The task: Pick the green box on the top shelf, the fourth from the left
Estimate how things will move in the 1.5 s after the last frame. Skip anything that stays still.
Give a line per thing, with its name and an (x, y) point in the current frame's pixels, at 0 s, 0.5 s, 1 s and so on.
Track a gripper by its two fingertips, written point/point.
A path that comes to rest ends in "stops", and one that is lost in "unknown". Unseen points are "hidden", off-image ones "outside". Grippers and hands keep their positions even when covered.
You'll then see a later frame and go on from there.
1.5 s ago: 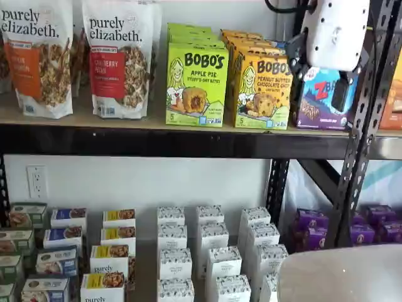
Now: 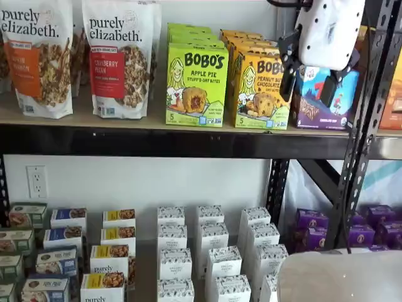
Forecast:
white gripper with black fingers: (286, 101)/(327, 106) (282, 98)/(321, 104) (275, 94)/(313, 101) (267, 87)/(303, 96)

